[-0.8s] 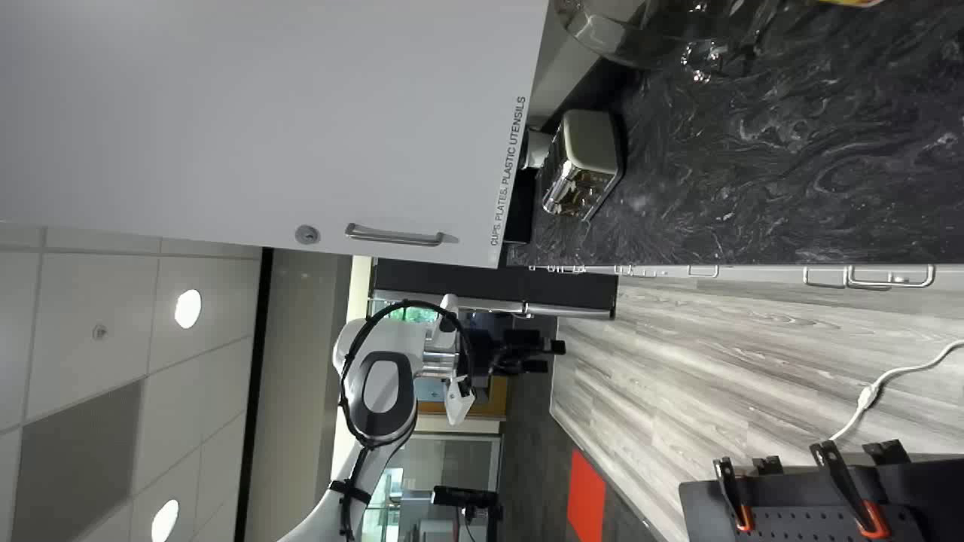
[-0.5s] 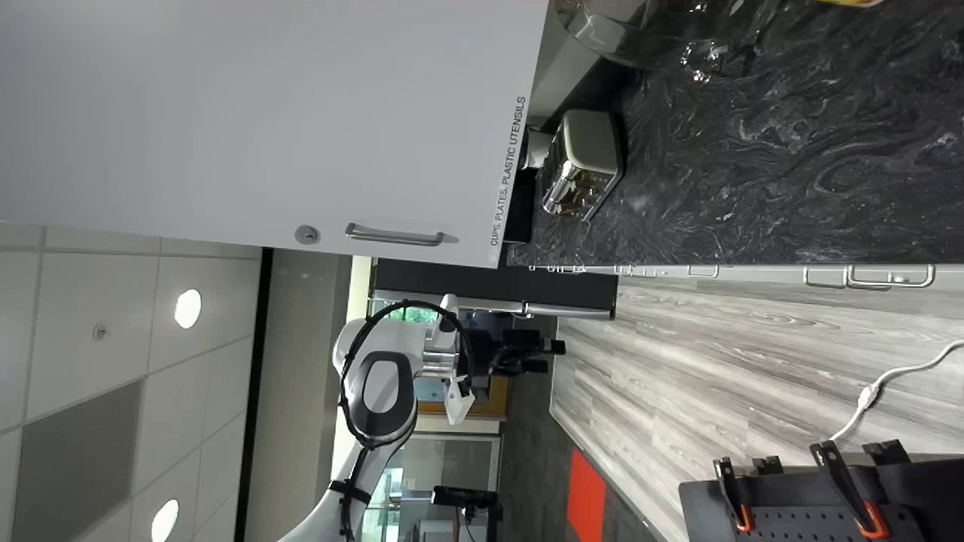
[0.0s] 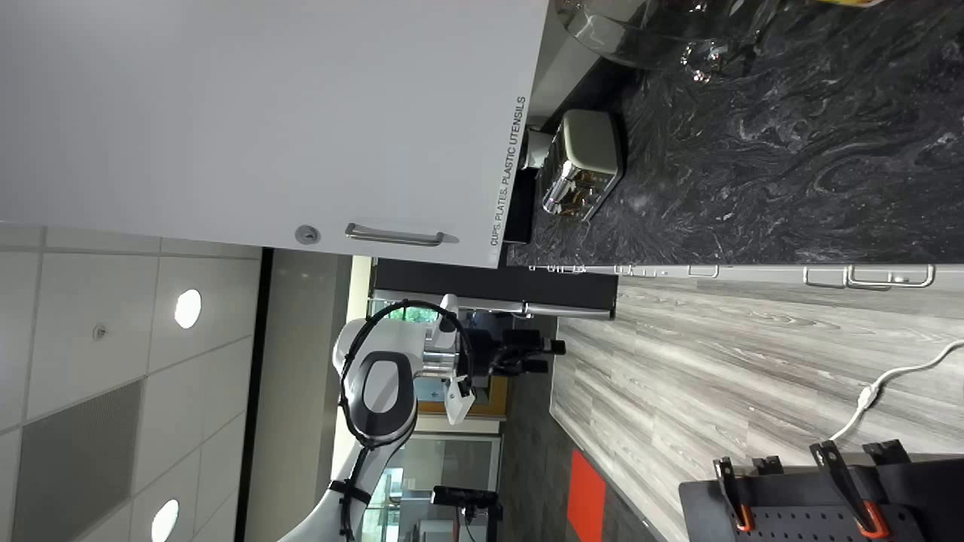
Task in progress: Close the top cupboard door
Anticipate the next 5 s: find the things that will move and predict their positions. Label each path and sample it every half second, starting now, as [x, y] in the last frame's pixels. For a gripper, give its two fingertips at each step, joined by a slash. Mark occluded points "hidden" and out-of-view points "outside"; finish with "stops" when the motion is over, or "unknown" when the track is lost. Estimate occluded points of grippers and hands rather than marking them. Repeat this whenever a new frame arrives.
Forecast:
gripper: [563, 349]/[547, 367] [553, 344]/[538, 362] [501, 353]/[489, 367] [457, 369]/[441, 370] [437, 364]/[408, 352] [406, 345]/[364, 328] [370, 321]/[310, 303] [369, 297]/[305, 280] [367, 298]/[303, 280] [355, 301]/[281, 283] [354, 275]/[282, 261]

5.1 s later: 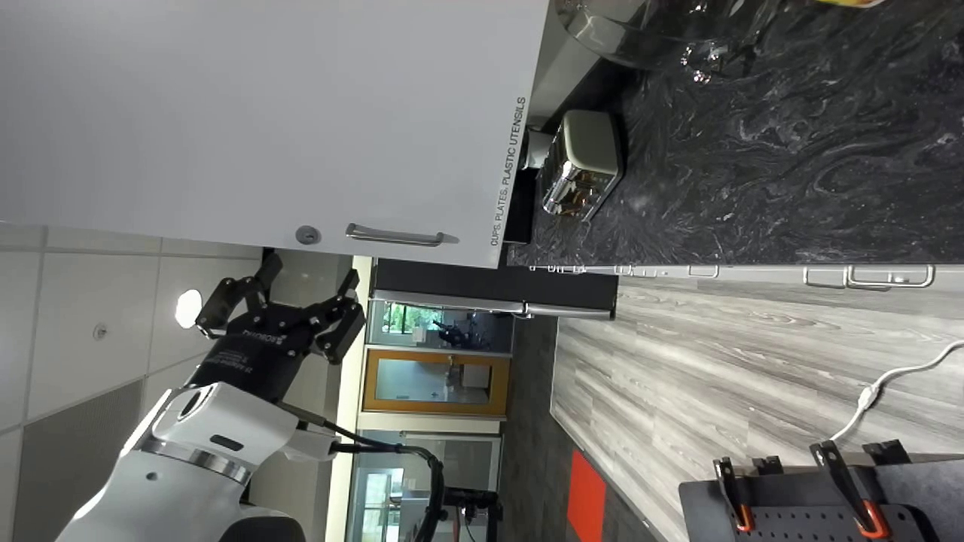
white cupboard door: [271, 120] [271, 120] [271, 120] [271, 119] [270, 111] [270, 93] [272, 68] [282, 43] [294, 28] stops
gripper: [354, 272]/[282, 258] [350, 268]/[285, 256] [329, 257]/[305, 253] [317, 248]/[316, 248] [332, 220]/[332, 220] [330, 179]/[330, 179] [327, 126]/[327, 126] [335, 65]/[335, 65] [341, 32]/[341, 32] [342, 33]/[342, 33] [363, 78]/[363, 78]

